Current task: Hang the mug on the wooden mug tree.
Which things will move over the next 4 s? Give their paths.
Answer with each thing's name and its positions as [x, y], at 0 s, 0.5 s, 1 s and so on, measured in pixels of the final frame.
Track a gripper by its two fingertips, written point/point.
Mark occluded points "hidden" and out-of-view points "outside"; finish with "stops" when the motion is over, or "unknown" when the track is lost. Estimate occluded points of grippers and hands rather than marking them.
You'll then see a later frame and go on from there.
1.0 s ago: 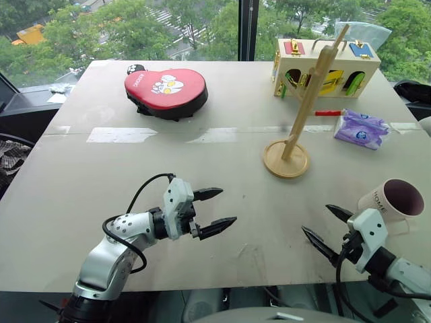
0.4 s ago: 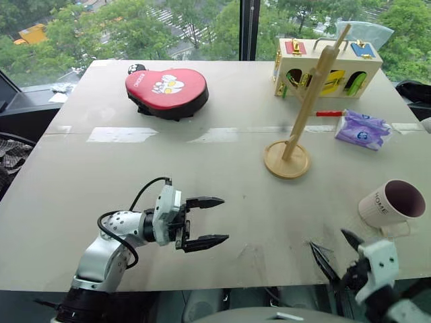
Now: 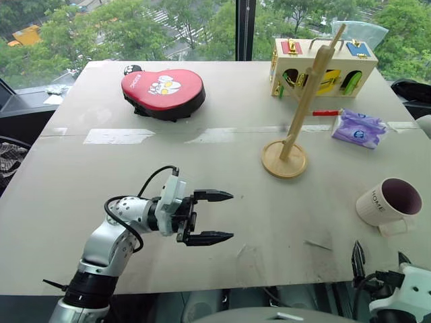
pale pink HOME mug: [391, 205] [391, 205] [390, 201] [391, 198] [390, 190] [390, 191] [377, 172] [345, 139] [331, 124]
left gripper: [234, 196]/[234, 235] [234, 194]/[236, 231] [235, 193]/[238, 230] [234, 192]/[236, 229] [230, 188]/[234, 223] [230, 188]/[235, 224] [230, 186]/[236, 221] [230, 183]/[237, 218] [226, 177]/[234, 213]
right gripper: [357, 240]/[399, 252] [380, 237]/[421, 256] [383, 221]/[423, 239] [391, 217]/[421, 234] [393, 210]/[411, 219] [399, 209]/[411, 212] [394, 184]/[402, 183] [368, 144]/[372, 138] [356, 126]/[359, 118]

